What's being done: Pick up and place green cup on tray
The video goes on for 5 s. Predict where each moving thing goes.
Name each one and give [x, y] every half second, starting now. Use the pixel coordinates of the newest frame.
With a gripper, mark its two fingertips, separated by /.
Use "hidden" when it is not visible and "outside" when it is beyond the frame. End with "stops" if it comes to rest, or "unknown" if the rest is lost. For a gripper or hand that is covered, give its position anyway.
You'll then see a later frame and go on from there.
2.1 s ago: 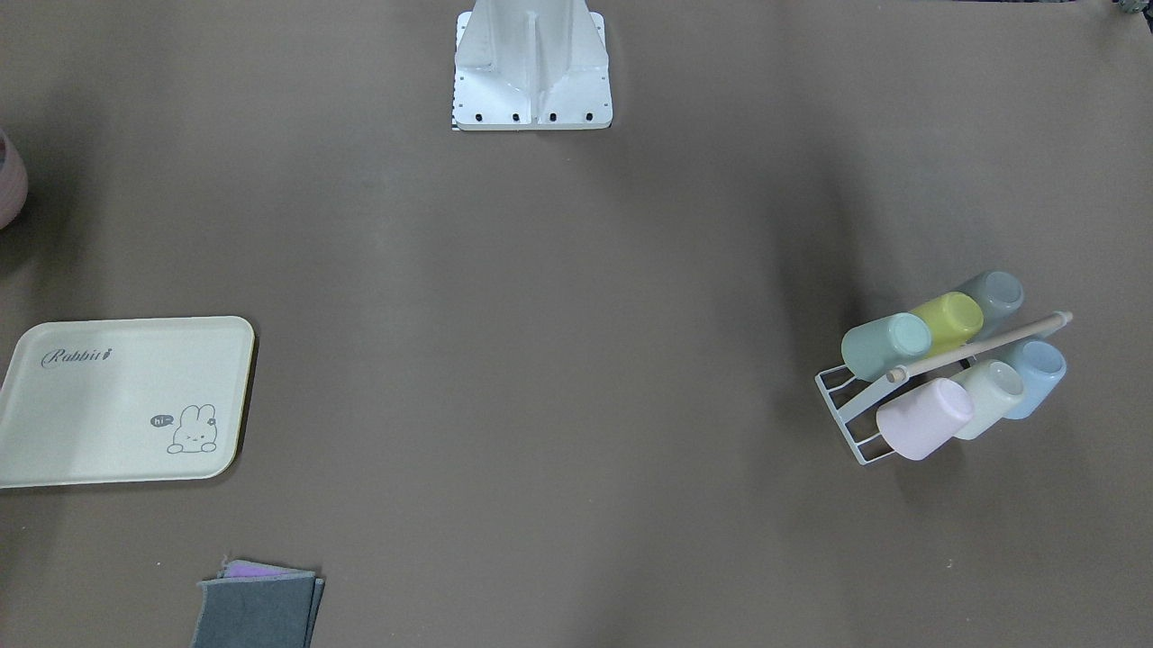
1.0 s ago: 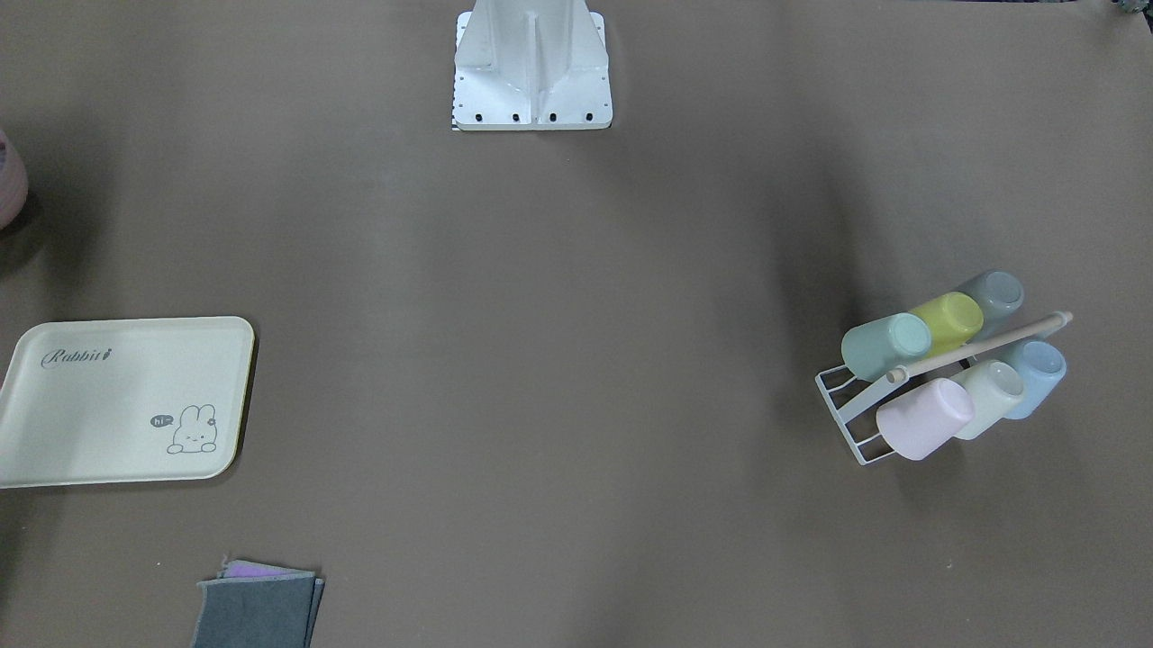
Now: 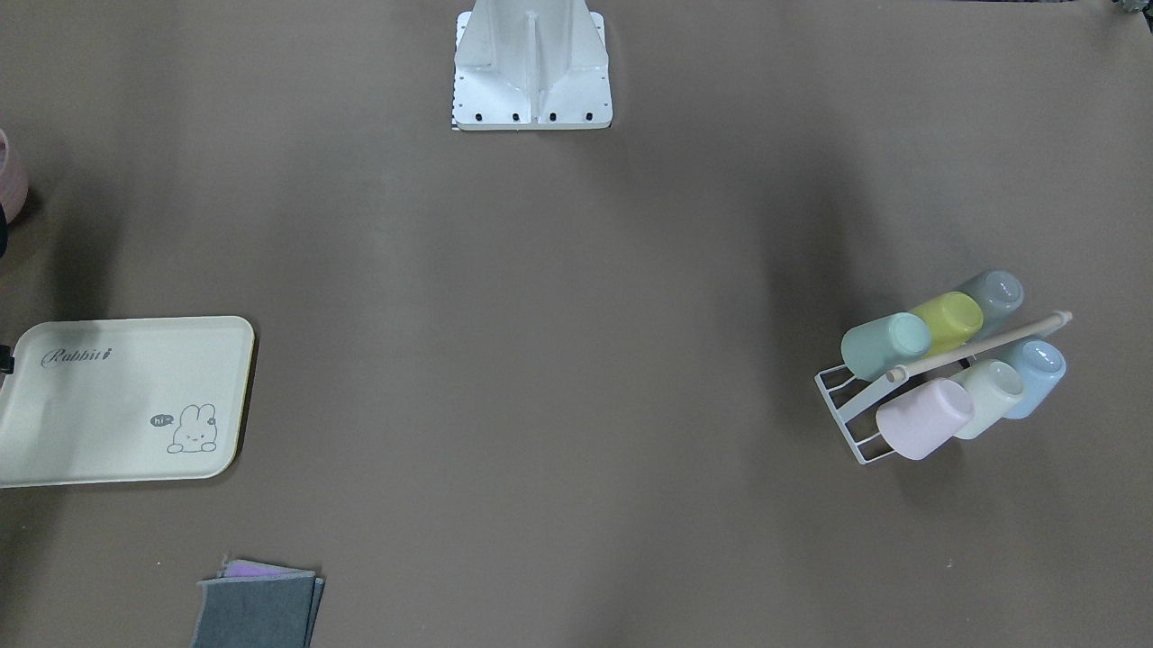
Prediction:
white tray with rabbit print: [122, 401] [122, 401] [122, 401] [122, 401] [121, 402] [116, 403] [112, 405] [118, 408] [148, 413] [195, 419] [243, 424]
robot's left gripper: outside outside [1113, 246]/[1011, 229] [994, 289]/[941, 250] [900, 305]/[904, 270] [871, 326]/[896, 292] [844, 330]/[877, 296] [841, 343]/[882, 309] [841, 350]/[889, 315] [849, 356]/[897, 321] [850, 364]/[897, 329]
robot's right gripper: [18, 360]/outside [18, 380]/outside [28, 385]/outside [33, 382]/outside [23, 379]/outside [16, 376]/[3, 376] [8, 378]/[2, 378] [4, 380]/outside outside [4, 369]/[1, 369] [114, 382]/[111, 382]

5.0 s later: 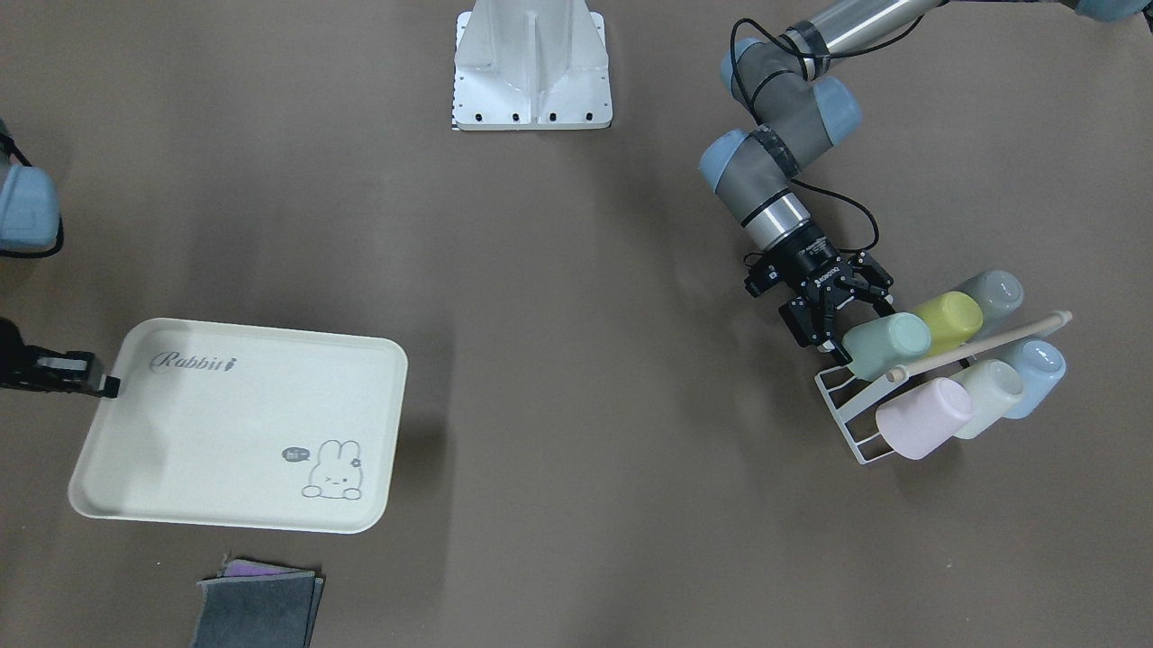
green cup: [886, 346] [886, 347] [886, 346] [893, 341] [906, 331] [919, 322] [897, 293] [867, 268] [715, 289] [627, 280] [589, 282]
white tray with rabbit print: [241, 425] [384, 379] [505, 342] [565, 326] [578, 326] [591, 326] stops
robot's left gripper: [850, 364]/[897, 329] [852, 367]/[902, 332] [860, 372]/[910, 337] [867, 373]/[914, 341] [883, 372]/[919, 347] [912, 349]/[948, 325] [939, 300]/[980, 277] [857, 290]/[883, 289] [718, 314]/[699, 312] [620, 311]/[590, 281] [592, 311]/[566, 273]
robot's right gripper: [112, 382]/[108, 382] [261, 350]/[257, 350] [391, 317]/[388, 318] [463, 309]/[460, 310] [482, 303]/[479, 303] [471, 314]/[432, 318] [355, 333]/[290, 349] [200, 272]/[129, 297] [37, 249]/outside outside outside

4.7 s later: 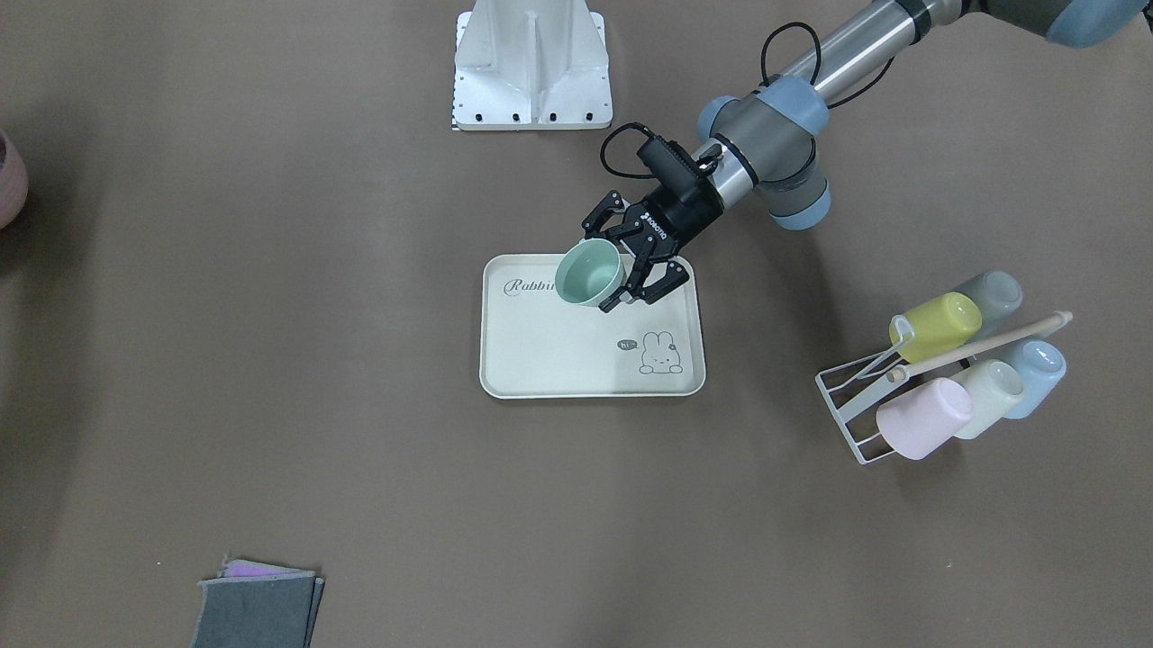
green cup: [591, 275] [587, 287] [583, 298] [579, 309] [580, 308] [581, 307] [583, 305] stops
robot's left gripper: [599, 308]/[571, 272] [588, 310]/[563, 272] [577, 322]/[552, 285] [583, 333]/[556, 298] [583, 336]/[556, 301] [590, 338]/[552, 290] [577, 328]/[539, 278] [558, 310]/[515, 255] [588, 364]/[519, 315] [964, 501]/[839, 481] outside

